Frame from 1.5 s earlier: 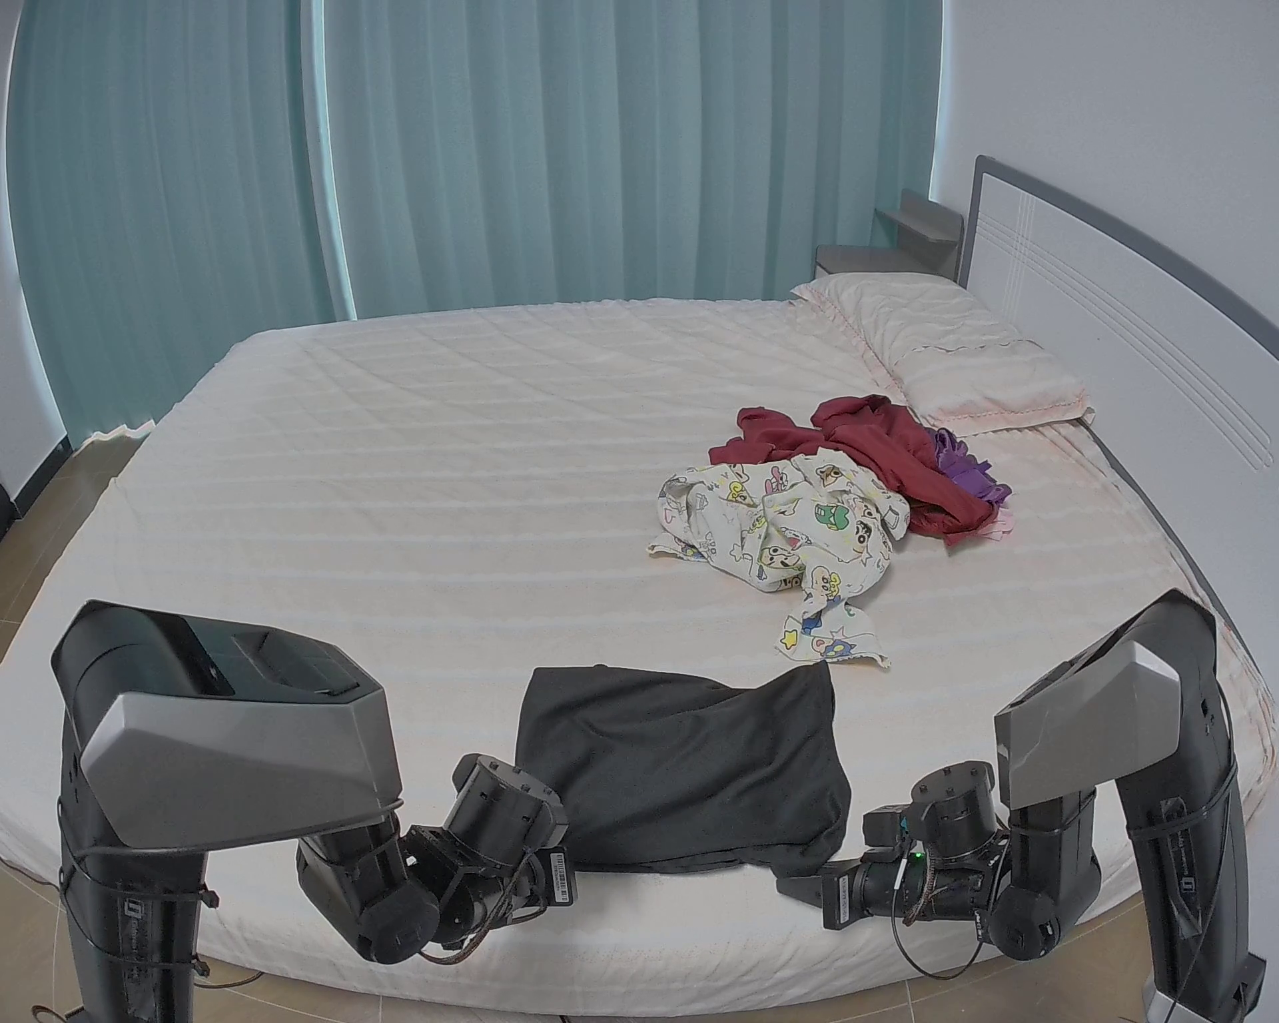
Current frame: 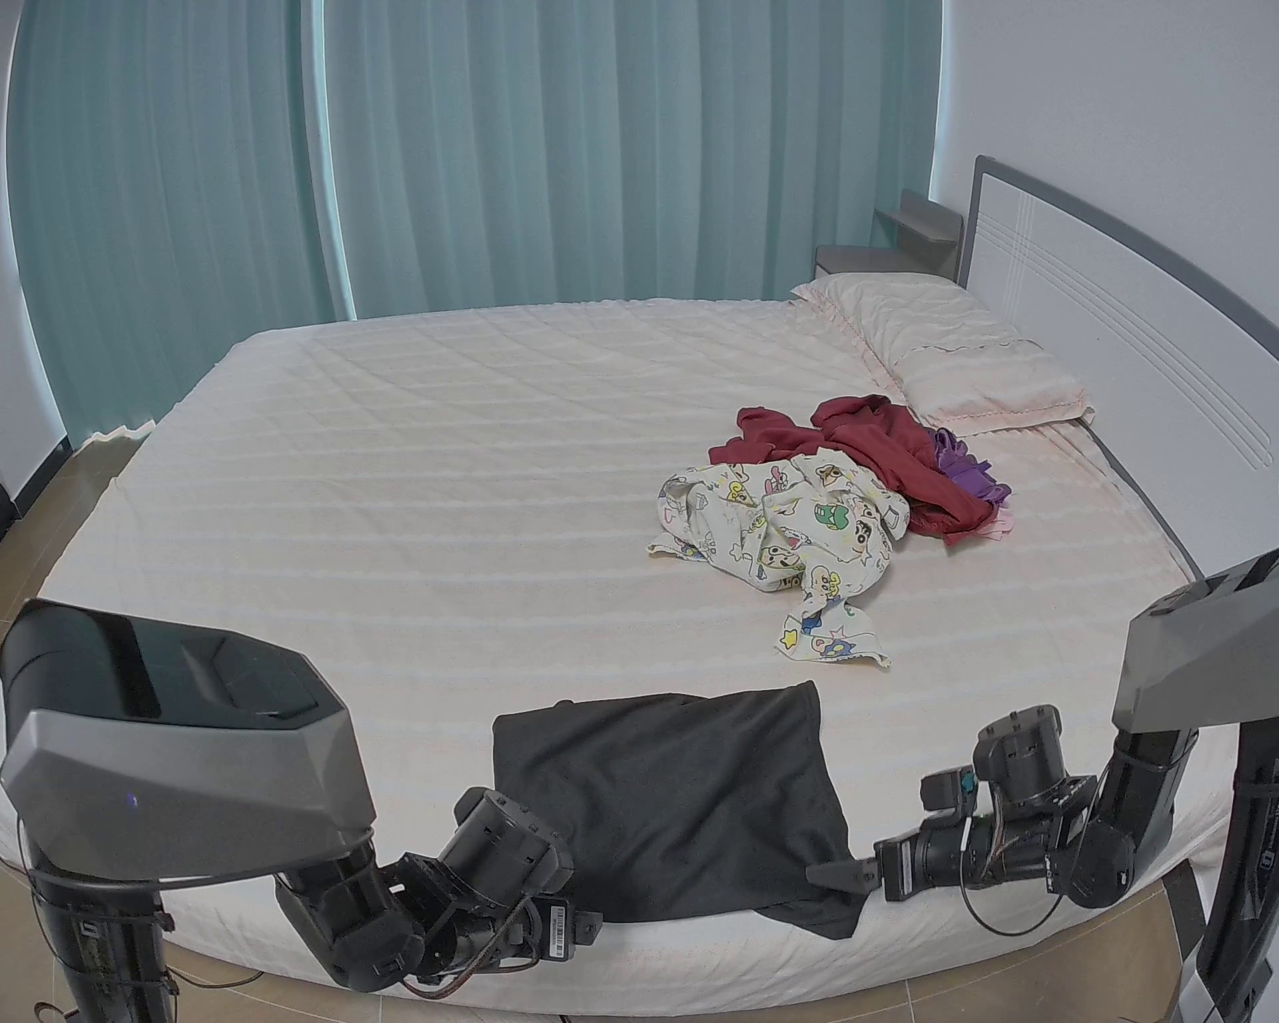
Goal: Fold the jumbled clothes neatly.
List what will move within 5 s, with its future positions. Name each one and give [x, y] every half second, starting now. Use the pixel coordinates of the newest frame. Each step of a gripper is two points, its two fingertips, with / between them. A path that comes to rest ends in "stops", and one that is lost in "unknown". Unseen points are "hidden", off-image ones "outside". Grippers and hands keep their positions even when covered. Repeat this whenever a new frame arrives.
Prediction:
robot's left gripper: [490, 908]/[592, 919] [495, 833]/[591, 810] [492, 790]/[574, 746] [473, 770]/[549, 723] [480, 749]/[553, 705] [504, 723]/[509, 720] [491, 702]/[496, 699] [470, 726]/[517, 695] [446, 706]/[512, 652] [407, 618]/[475, 550] [249, 524]/[329, 449]
robot's right gripper: [811, 874]/[877, 848] [780, 706]/[847, 719] [787, 699]/[824, 709] [815, 694]/[819, 695] [822, 701]/[826, 703] [822, 701]/[826, 703] [824, 699]/[828, 701] [794, 686]/[850, 707] [811, 645]/[876, 674] [902, 576]/[965, 613] [1054, 518]/[1116, 545]

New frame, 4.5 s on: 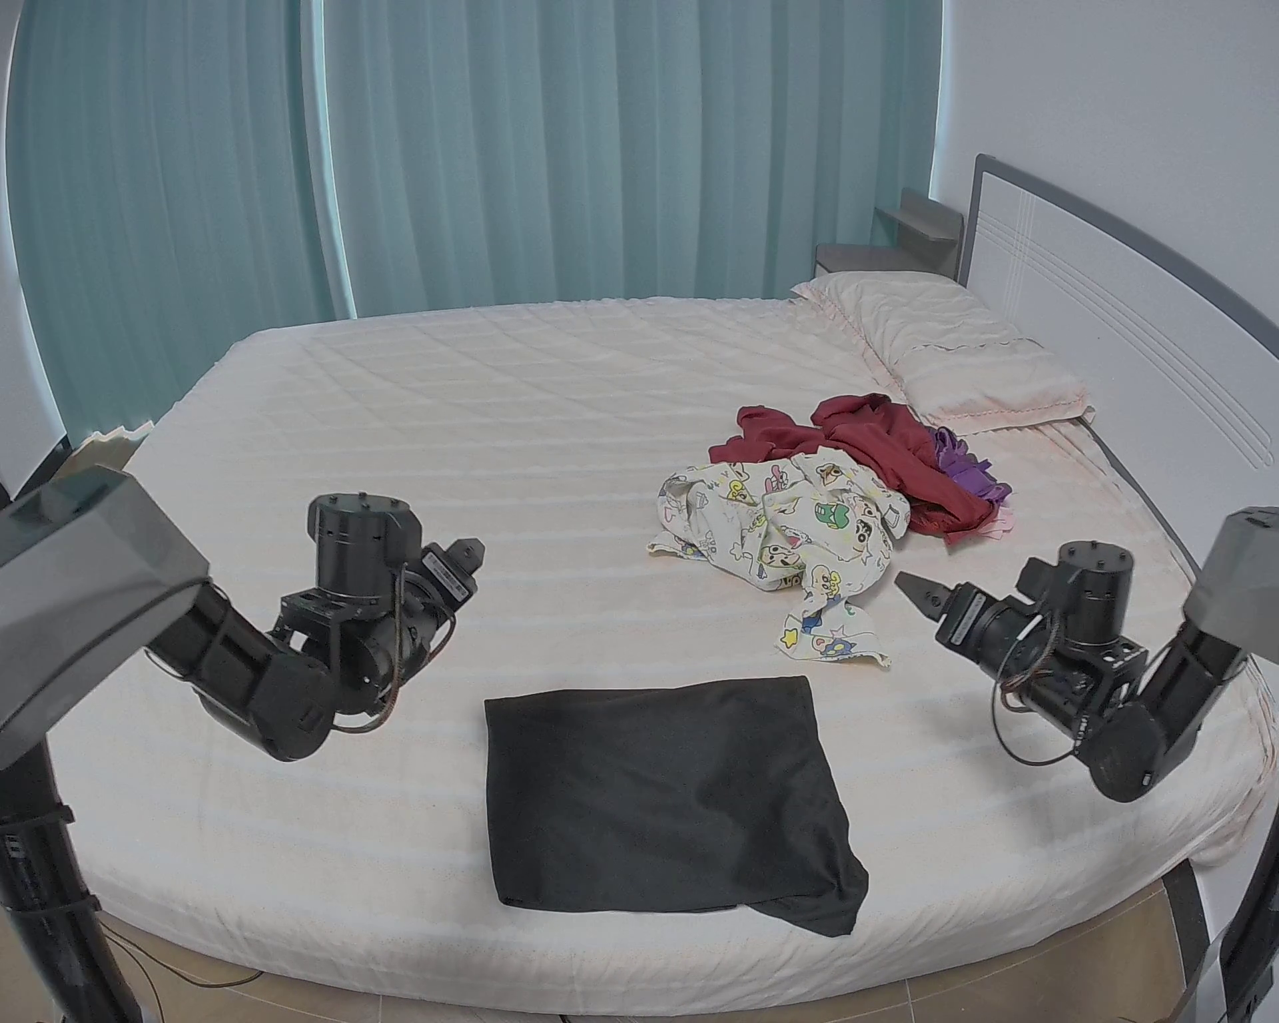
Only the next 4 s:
robot's left gripper: [407, 618]/[475, 550] [249, 524]/[329, 449] [49, 598]/[119, 543] outside/[20, 715] outside/[39, 817] [40, 836]/[127, 880] [61, 852]/[152, 902] stops
robot's right gripper: [902, 576]/[965, 613] [1054, 518]/[1116, 545] [1187, 677]/[1235, 668] [1210, 839]/[1270, 804] [1199, 864]/[1269, 815] stops

